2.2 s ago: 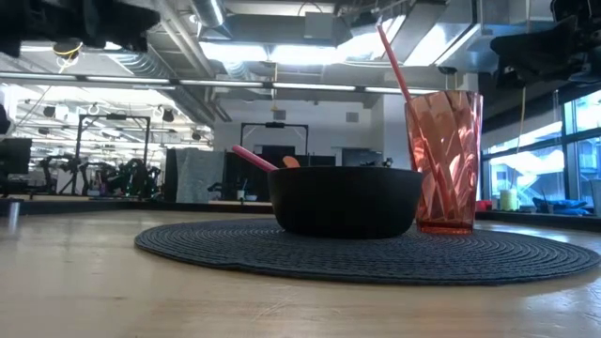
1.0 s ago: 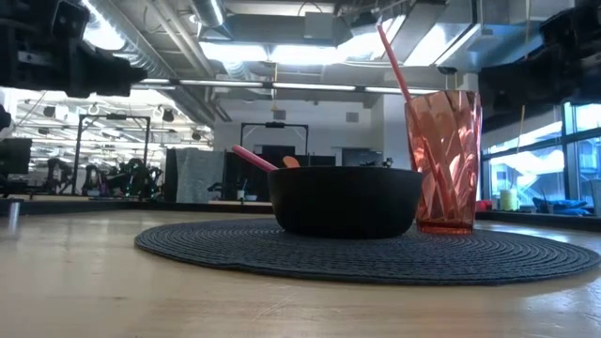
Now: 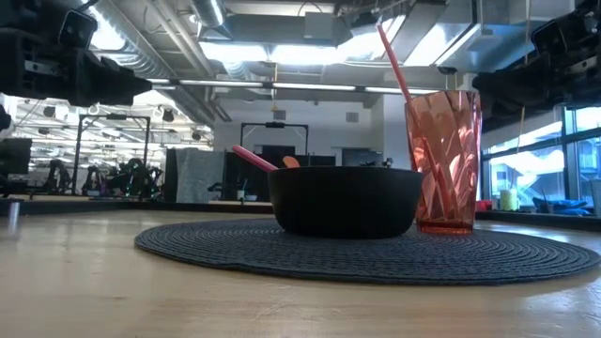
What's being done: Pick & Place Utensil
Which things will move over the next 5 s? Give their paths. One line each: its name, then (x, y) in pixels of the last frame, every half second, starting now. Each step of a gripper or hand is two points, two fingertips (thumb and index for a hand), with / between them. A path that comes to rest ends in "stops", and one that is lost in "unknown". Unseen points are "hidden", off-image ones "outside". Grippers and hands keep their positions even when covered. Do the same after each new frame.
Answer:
robot's right gripper: (476, 83)/(476, 83) (475, 74)/(474, 74) (475, 69)/(475, 69) stops

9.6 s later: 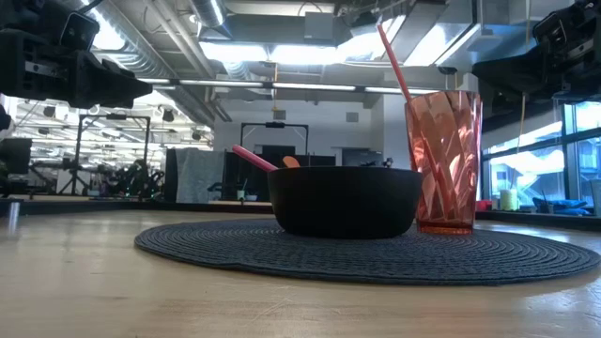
large leafy plant in dark pot: hidden hidden hidden hidden hidden (86, 136) (132, 141) (182, 147) (194, 148) (186, 146) (178, 145)
small plant in white pot: hidden hidden hidden hidden (56, 149) (122, 159) (167, 158) (207, 157) (224, 161) (224, 168) (224, 174)
hand on the left: outside outside outside outside (49, 150)/(53, 156) (115, 160)/(119, 165) (162, 159)/(165, 164) (203, 159)/(206, 164) (219, 163)/(222, 168) (218, 168)/(221, 174) (218, 173)/(219, 180)

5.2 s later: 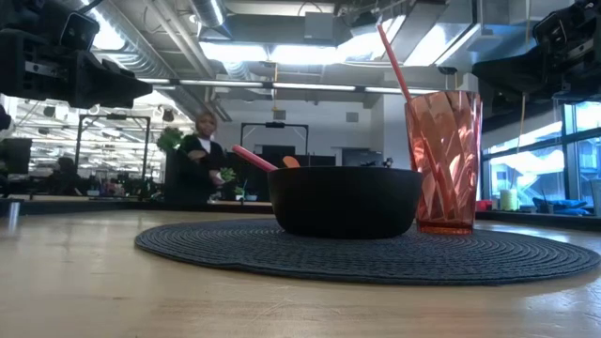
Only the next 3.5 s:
large leafy plant in dark pot: (175, 145) (220, 140) (265, 135) (314, 117) (383, 97) (453, 119) (469, 119) (469, 119)
small plant in white pot: (224, 177) (200, 183) (175, 189) (168, 190) (160, 190) (152, 185) (105, 158) hidden
hand on the left: (218, 175)/(219, 182) (201, 179)/(200, 186) (185, 183)/(180, 190) (179, 184)/(174, 189) (174, 183)/(166, 184) (171, 181)/(162, 179) (125, 156)/(121, 163) outside
hand on the right: (191, 152)/(189, 157) (228, 153)/(230, 156) (266, 153)/(270, 156) (310, 134)/(316, 137) (373, 115)/(382, 119) (439, 127)/(449, 132) (261, 121)/(262, 129) outside

